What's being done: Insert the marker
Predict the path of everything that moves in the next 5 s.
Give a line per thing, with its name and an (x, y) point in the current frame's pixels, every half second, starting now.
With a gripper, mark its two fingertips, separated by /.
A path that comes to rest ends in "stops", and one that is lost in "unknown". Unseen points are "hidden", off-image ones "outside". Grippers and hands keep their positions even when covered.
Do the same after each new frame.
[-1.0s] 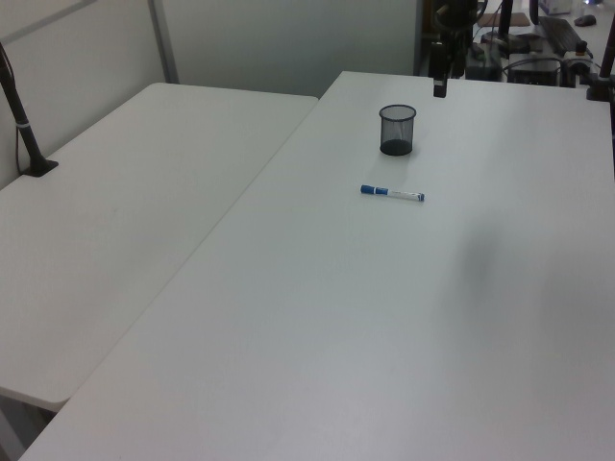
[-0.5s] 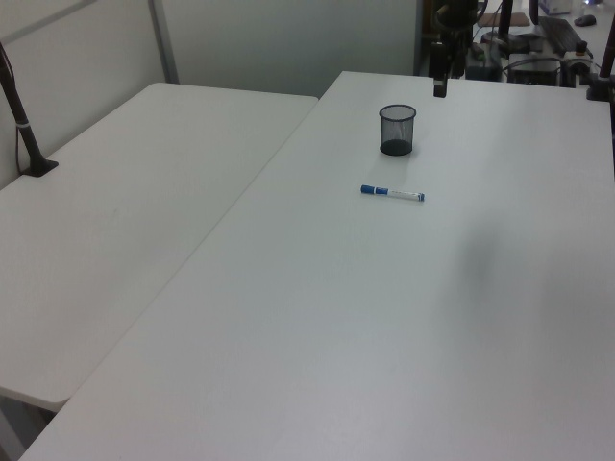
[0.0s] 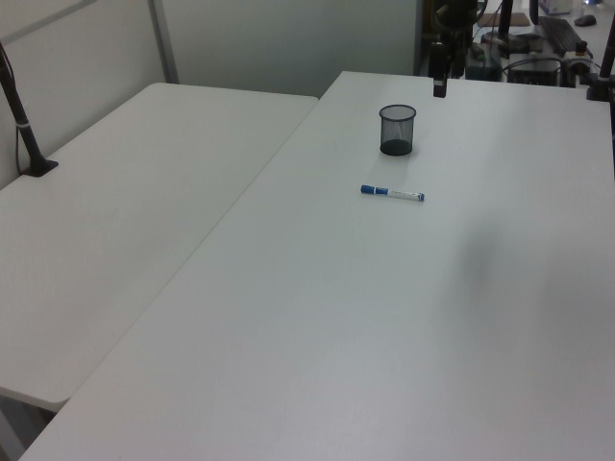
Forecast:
blue and white marker: (392, 193) (392, 193) (392, 193) (392, 193) (392, 193) (392, 193) (392, 193) (391, 190) (383, 163) (373, 103) (374, 70)
gripper: (457, 76)/(440, 95) (437, 88)/(423, 108) (399, 129)/(386, 150) (386, 160)/(373, 181) (381, 182)/(373, 196) (380, 184)/(375, 194) (381, 185)/(375, 196) (379, 190)/(377, 194) (370, 163)/(368, 167) (364, 91)/(360, 94) (367, 59)/(363, 61)

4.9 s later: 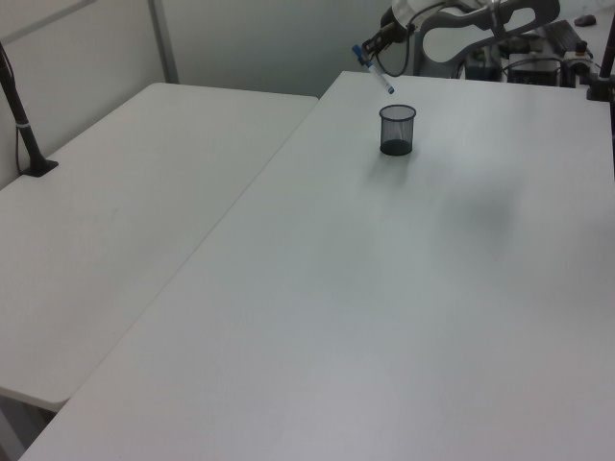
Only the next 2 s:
blue and white marker: (373, 69) (384, 83) (391, 106) (396, 122) (396, 122)
gripper: (366, 60)/(361, 62) (376, 73)/(372, 76) (384, 90)/(376, 95) (387, 80)/(366, 95) (365, 95)/(347, 114)

